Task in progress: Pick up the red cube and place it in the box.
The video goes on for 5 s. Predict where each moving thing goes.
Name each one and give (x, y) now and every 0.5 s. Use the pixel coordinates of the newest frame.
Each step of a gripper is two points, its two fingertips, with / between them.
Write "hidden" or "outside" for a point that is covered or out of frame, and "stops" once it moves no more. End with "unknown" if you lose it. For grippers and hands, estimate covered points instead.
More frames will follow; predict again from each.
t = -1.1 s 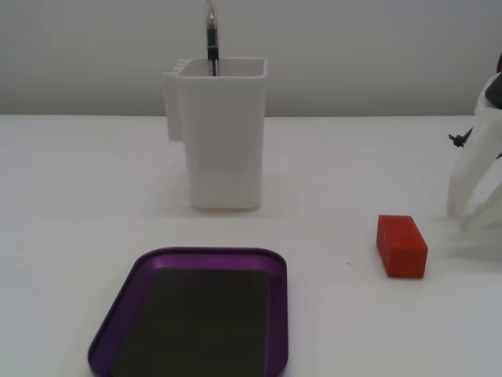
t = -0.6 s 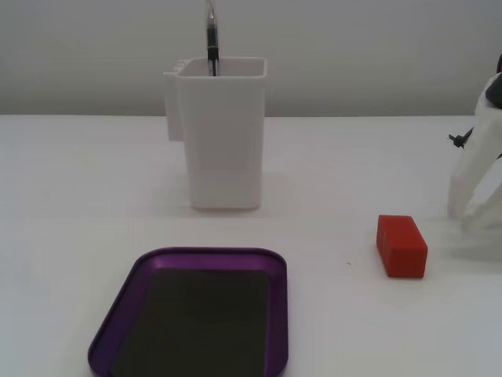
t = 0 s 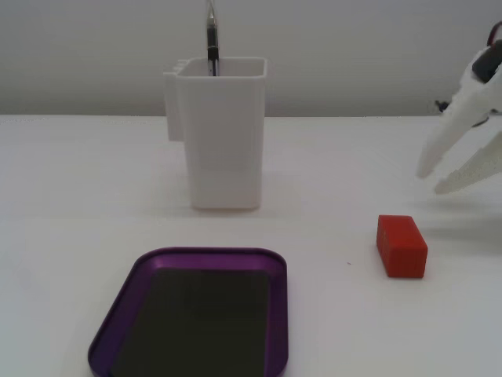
red block: (402, 246) (402, 246) (402, 246) (402, 246) (407, 241) (418, 231) (390, 127) (287, 224) (258, 269) (252, 288) (247, 302)
white robot gripper: (421, 175)/(437, 191) (401, 74)/(441, 97) (374, 161)/(446, 161) (363, 222)/(439, 219) (368, 246)/(438, 240) (387, 238)/(442, 228) (348, 137)/(410, 128) (245, 233)/(315, 238) (221, 275)/(288, 283) (220, 291)/(281, 299) (215, 281)/(279, 289)

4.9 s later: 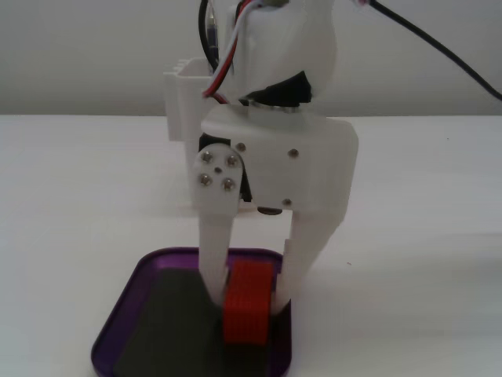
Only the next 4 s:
white robot gripper: (219, 303)/(276, 311) (199, 190)/(289, 201) outside (424, 82)/(491, 112) (420, 147)/(483, 191) (406, 190)/(462, 229) (450, 220)/(460, 230) stops

